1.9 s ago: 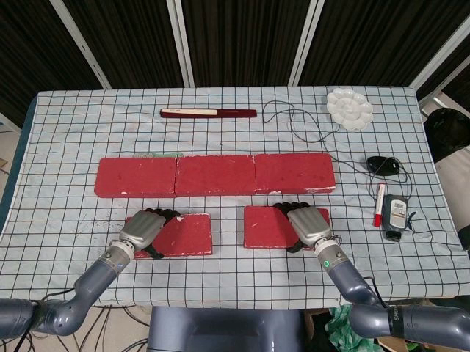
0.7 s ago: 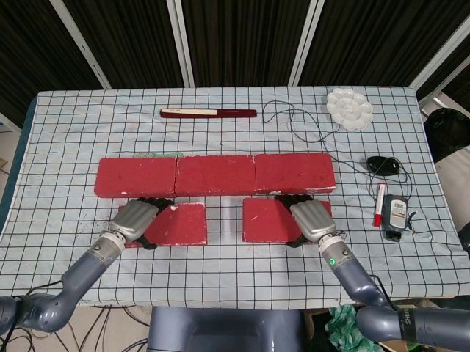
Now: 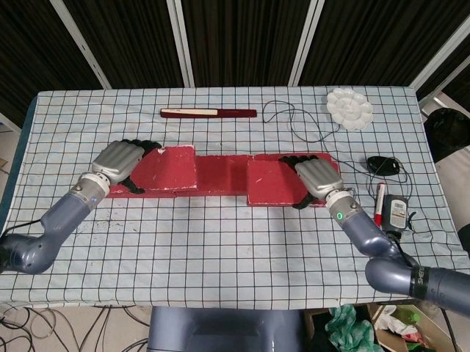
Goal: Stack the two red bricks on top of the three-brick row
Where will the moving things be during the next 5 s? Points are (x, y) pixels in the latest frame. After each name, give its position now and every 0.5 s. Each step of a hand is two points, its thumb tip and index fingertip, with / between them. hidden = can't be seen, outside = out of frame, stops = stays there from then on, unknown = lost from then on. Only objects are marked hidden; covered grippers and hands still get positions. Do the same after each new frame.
red brick: (153, 169) (164, 165) (169, 166) (172, 169) (173, 169) (175, 170) stops
red brick: (294, 183) (270, 171) (265, 169) (264, 167) (261, 169) stops
left robot hand: (144, 191)/(162, 147) (159, 184)/(176, 143) (162, 185)/(179, 145) (165, 188)/(182, 148) (166, 187)/(183, 148) (168, 187)/(185, 149) stops
right robot hand: (293, 207)/(279, 160) (269, 191)/(256, 148) (264, 188)/(251, 146) (262, 186)/(249, 145) (261, 188)/(247, 147) stops

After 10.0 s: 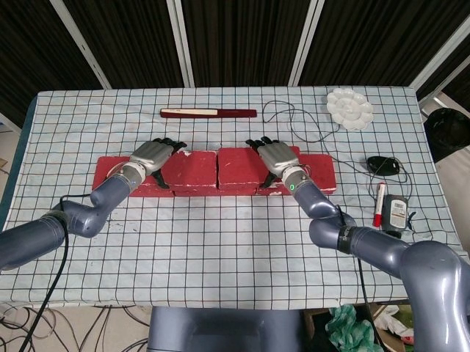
left robot hand: (169, 187)/(187, 145) (169, 187)/(187, 144) (169, 186)/(187, 144) (168, 185)/(186, 143) (168, 184)/(185, 142) (148, 178)/(163, 130) (99, 206)/(110, 154) (63, 232)/(71, 181) (63, 236)/(69, 188) (73, 231)/(77, 185) (85, 226)/(89, 182)
right robot hand: (259, 186)/(245, 142) (258, 187)/(245, 143) (258, 186)/(245, 141) (258, 186)/(244, 141) (258, 185)/(244, 139) (271, 176)/(260, 125) (317, 184)/(314, 129) (340, 189)/(343, 133) (349, 189)/(353, 133) (354, 189)/(358, 133) (355, 189)/(360, 133)

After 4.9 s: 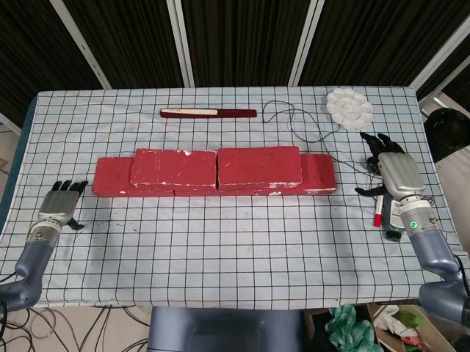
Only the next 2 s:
left robot hand: (84, 227)/(88, 182) (88, 226)/(93, 181) (92, 225)/(98, 180) (92, 224)/(99, 179) (82, 223)/(86, 174)
right robot hand: (355, 189)/(360, 133) (357, 190)/(363, 134) (361, 191)/(367, 135) (361, 191)/(367, 135) (368, 191)/(376, 135)

